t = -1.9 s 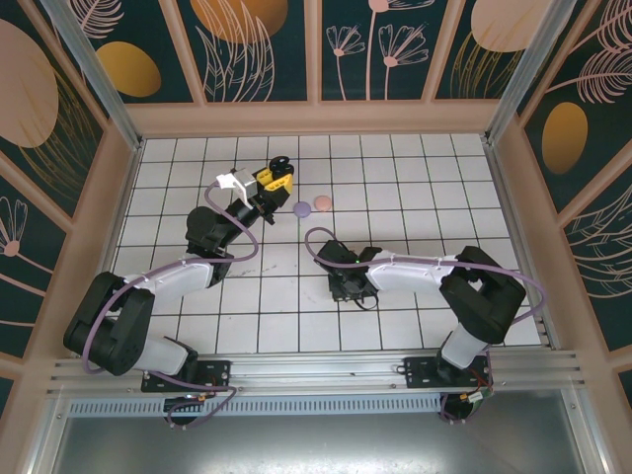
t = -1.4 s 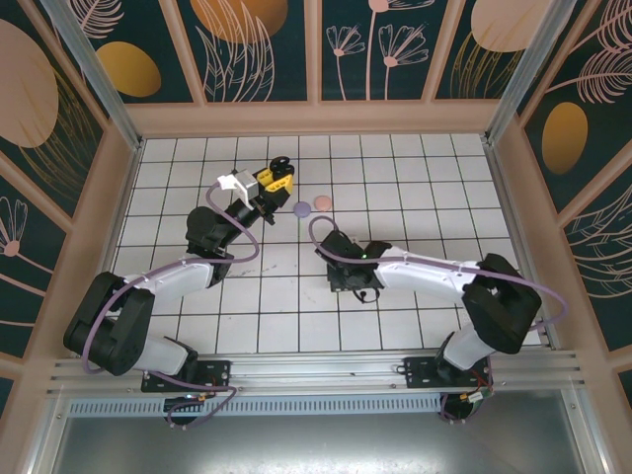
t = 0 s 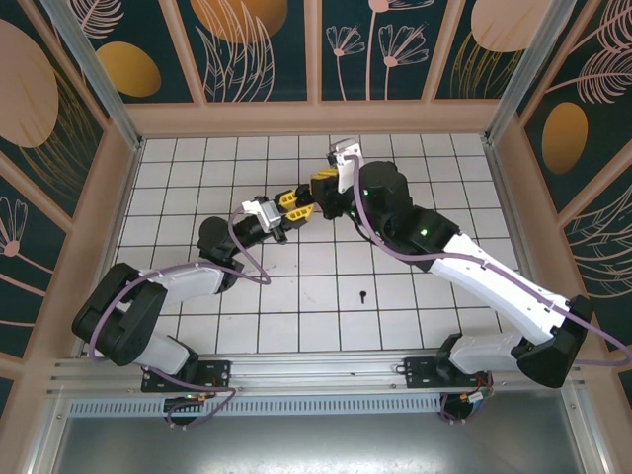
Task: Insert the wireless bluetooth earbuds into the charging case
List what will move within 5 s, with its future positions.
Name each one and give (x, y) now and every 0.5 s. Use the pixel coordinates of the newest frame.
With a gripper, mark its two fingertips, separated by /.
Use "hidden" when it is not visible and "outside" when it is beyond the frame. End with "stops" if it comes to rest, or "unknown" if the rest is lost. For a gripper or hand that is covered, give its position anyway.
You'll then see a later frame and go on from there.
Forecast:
robot's right gripper: (314, 178)/(319, 176) (307, 183)/(312, 181) (306, 184)/(311, 182) (307, 187)/(311, 185) (309, 182)/(314, 180) (314, 183)/(318, 181) (314, 189)/(318, 187) (313, 189)/(317, 187) (313, 191)/(316, 190) (304, 198)/(306, 196) (312, 191)/(315, 190)

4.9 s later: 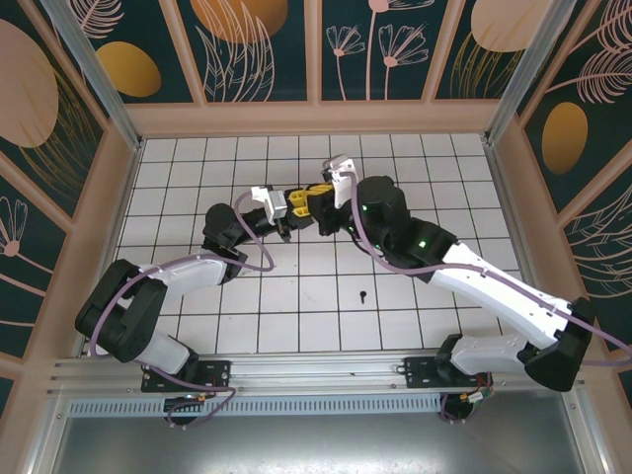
robot's right gripper: (308, 194)/(310, 193) (320, 185)/(322, 184) (312, 192)/(314, 191) (316, 189)/(318, 188) (315, 189)/(317, 188) (314, 191)/(315, 190) (312, 194)/(313, 193) (305, 193)/(316, 188) (295, 190)/(321, 181) (301, 184)/(331, 177) (308, 172)/(334, 167)

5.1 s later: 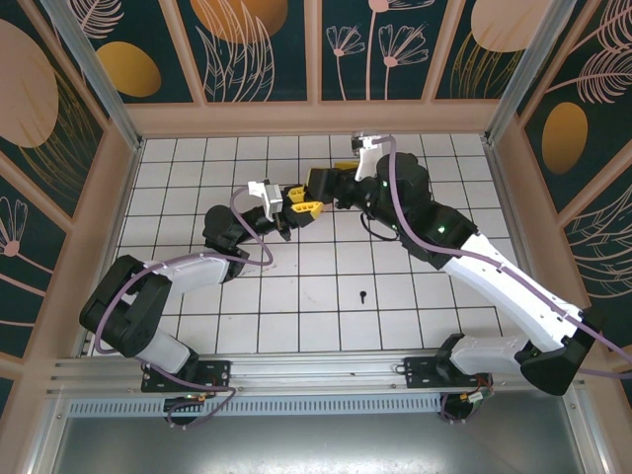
robot's left gripper: (319, 194)/(322, 201) (319, 193)/(322, 200) (320, 192)/(322, 199) (320, 191)/(323, 198) (321, 190)/(323, 197) (318, 189)/(320, 196) (310, 199)/(313, 206) stops
robot's right gripper: (311, 171)/(335, 167) (315, 185)/(320, 184) (308, 179)/(312, 178) (300, 188)/(304, 187) (315, 189)/(319, 188) (347, 197)/(359, 197) (368, 272)/(390, 277) (364, 288)/(384, 291) (359, 290)/(375, 292) (359, 292)/(372, 293) (361, 292)/(367, 293)

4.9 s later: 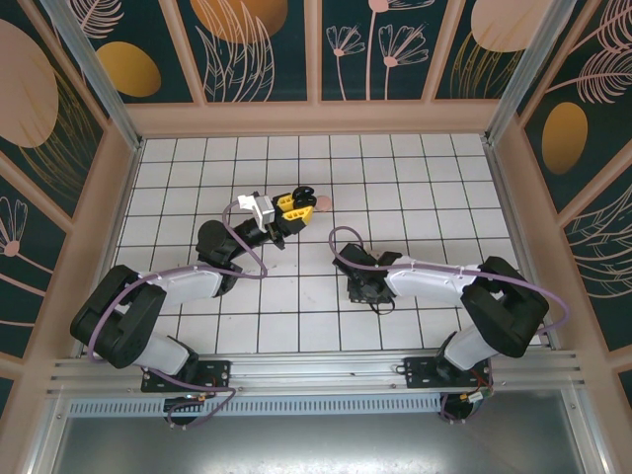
robot's right gripper: (360, 293)/(367, 293) (356, 276)/(361, 276) (349, 186)/(354, 187) (325, 169)/(330, 168) (317, 179)/(322, 178) (316, 182)/(320, 180) (312, 183)/(317, 182) (306, 192)/(310, 191) (315, 179)/(319, 178) (320, 176)/(324, 176) (319, 184)/(323, 183)

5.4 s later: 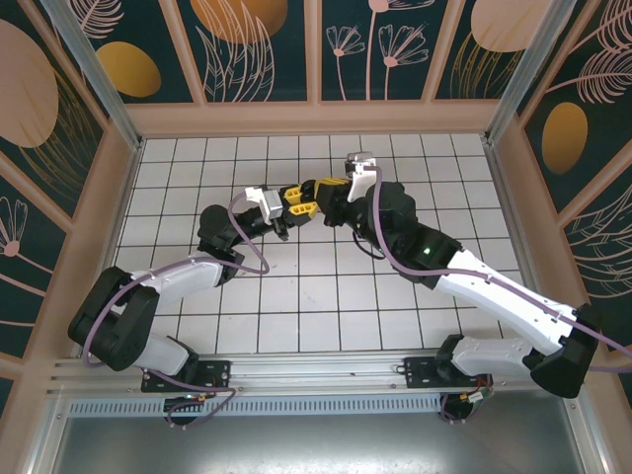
black charging case: (310, 190) (309, 189) (309, 188) (309, 188) (310, 189) (309, 190) (311, 193) (316, 197) (321, 201) (319, 199) (322, 221)
robot's left gripper: (316, 194)/(319, 201) (315, 193)/(318, 200) (314, 191)/(317, 199) (314, 192)/(317, 199) (315, 193)/(318, 200) (315, 192)/(318, 199) (316, 193)/(319, 200) (320, 200)/(323, 207) (326, 204)/(328, 211) (322, 198)/(324, 204) (324, 222)/(327, 222)
robot's right gripper: (320, 183)/(323, 183) (317, 183)/(320, 182) (315, 182)/(317, 181) (313, 184)/(315, 184) (311, 186)/(321, 185) (301, 182)/(327, 180) (320, 160)/(340, 161) (315, 157)/(317, 157) (322, 190)/(322, 190) (366, 189)/(371, 190) (367, 225)/(376, 227)

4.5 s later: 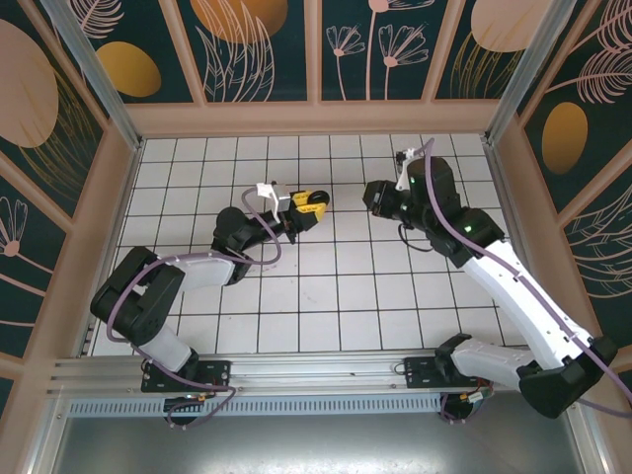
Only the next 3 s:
black charging case: (319, 199) (323, 223) (327, 231) stops
robot's left gripper: (321, 198)/(324, 204) (324, 224)/(327, 225) (326, 234)/(330, 233) (321, 233)/(334, 226) (295, 207)/(320, 201) (215, 199)/(253, 202) (166, 220)/(204, 214)
robot's right gripper: (367, 190)/(372, 192) (367, 224)/(376, 227) (365, 221)/(376, 224) (366, 213)/(383, 218) (370, 200)/(403, 209) (429, 198)/(464, 213) (431, 209)/(465, 220)

